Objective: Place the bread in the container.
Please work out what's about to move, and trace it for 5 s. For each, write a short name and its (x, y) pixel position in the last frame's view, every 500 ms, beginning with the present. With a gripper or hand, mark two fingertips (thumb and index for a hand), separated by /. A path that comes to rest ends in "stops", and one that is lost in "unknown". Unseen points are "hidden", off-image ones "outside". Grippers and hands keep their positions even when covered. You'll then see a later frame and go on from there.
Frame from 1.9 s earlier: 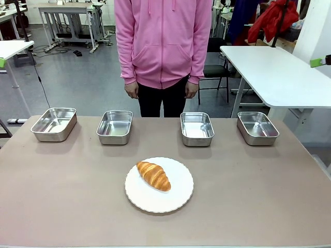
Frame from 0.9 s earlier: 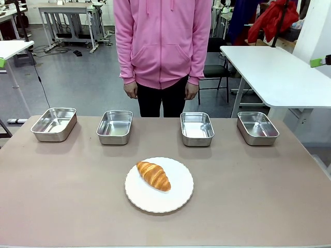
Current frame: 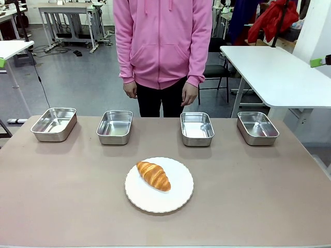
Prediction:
hand on the right: (184, 100)/(182, 106) (187, 94)/(186, 97) stops

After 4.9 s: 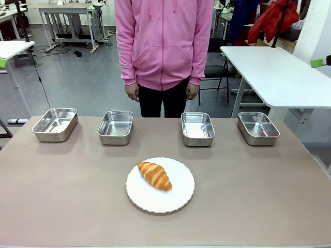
hand on the right: (187, 96)/(187, 100) (188, 96)/(187, 100) (187, 96)/(187, 100) (187, 96)/(187, 99) (187, 96)/(187, 99) (187, 96)/(187, 99) (187, 96)/(187, 100) (187, 96)/(187, 100) (187, 96)/(187, 100) (195, 103)/(200, 110) (190, 106)/(196, 113)

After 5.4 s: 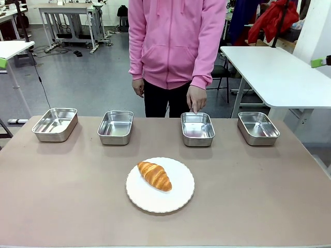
hand on the left: (142, 94)/(143, 98) (149, 95)/(150, 99) (142, 95)/(143, 99) (134, 97)/(135, 102) stops
robot's right gripper: (319, 63)/(312, 64) (319, 63)/(312, 64) (319, 63)/(312, 64) (313, 58)/(305, 59) (258, 62)/(248, 68) (230, 118)/(219, 128) (230, 120)/(220, 130) (192, 127)/(177, 139) (170, 156)/(155, 172) (163, 165)/(149, 182) (163, 168)/(149, 185)

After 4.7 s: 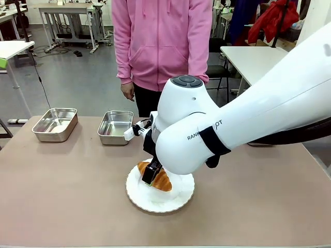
golden croissant: (155, 176) (155, 176) (155, 175) (155, 175) (160, 148) (169, 124) (195, 112) (200, 120) (199, 122) (198, 124) (195, 130)
robot's right gripper: (162, 166)/(148, 183) (164, 170)/(149, 187) (161, 173)/(150, 186) (159, 173)/(151, 181) (158, 171)/(151, 178) (174, 123)/(166, 126) (198, 114)/(190, 116) (203, 122)/(195, 123) (208, 123)/(190, 125) (208, 121)/(192, 123) (209, 118)/(188, 120)

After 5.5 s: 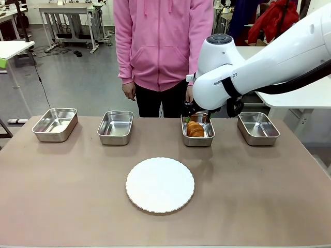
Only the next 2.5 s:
hand on the right: (188, 105)/(194, 112) (186, 100)/(189, 106) (187, 95)/(187, 98) stops
robot's right gripper: (208, 118)/(188, 121) (208, 118)/(188, 121) (214, 112)/(193, 114) (249, 118)/(225, 120) (260, 119)/(234, 121) (260, 118)/(235, 120)

